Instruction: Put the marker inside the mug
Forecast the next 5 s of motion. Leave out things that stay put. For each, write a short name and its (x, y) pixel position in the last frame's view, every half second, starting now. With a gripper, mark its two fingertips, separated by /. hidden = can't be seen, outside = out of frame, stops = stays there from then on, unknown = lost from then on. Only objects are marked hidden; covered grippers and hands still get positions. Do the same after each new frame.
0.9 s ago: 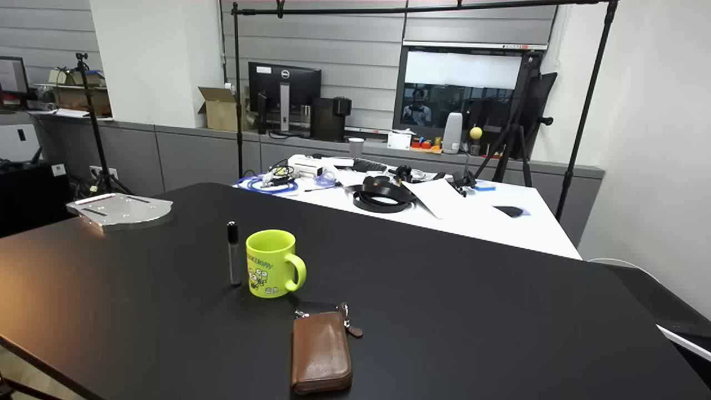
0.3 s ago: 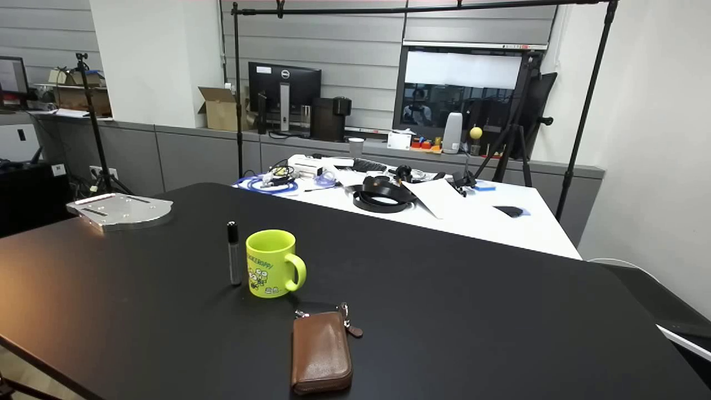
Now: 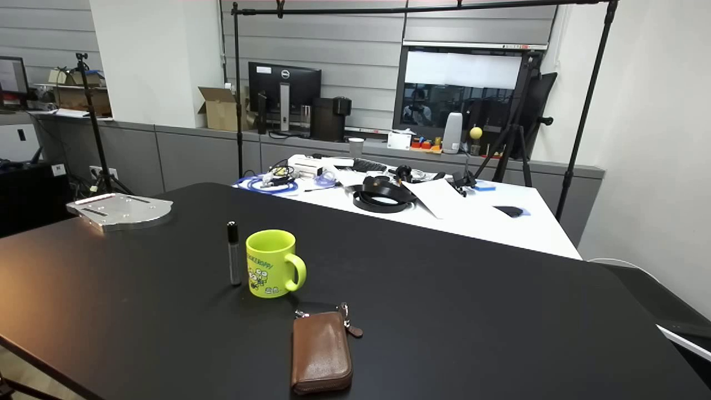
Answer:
gripper: outside outside (214, 77)/(175, 91) (215, 102)/(175, 113) (220, 170)/(177, 173) (239, 216)/(191, 213) (240, 222)/(192, 218) (246, 224)/(199, 222) (251, 230)/(207, 229) (243, 237)/(223, 237) (240, 226)/(229, 226)

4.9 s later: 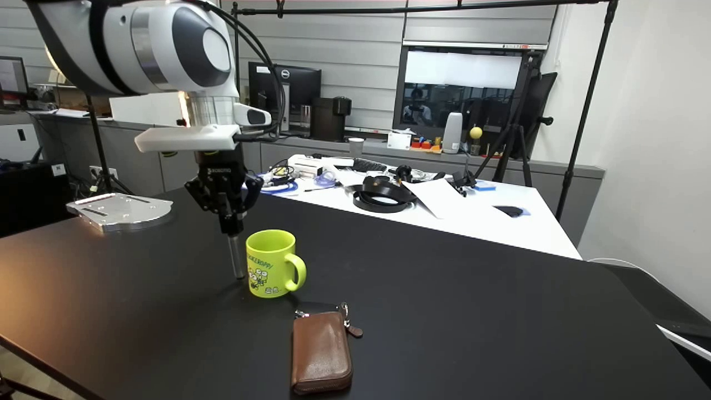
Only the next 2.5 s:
gray marker with black cap: (234, 248) (242, 200) (246, 203) (251, 211) (256, 218) (260, 234)
gripper: (239, 230)/(228, 230) (244, 183)/(234, 184) (254, 151)/(243, 152) (266, 168)/(256, 168) (262, 202)/(251, 202) (263, 225)/(253, 224)

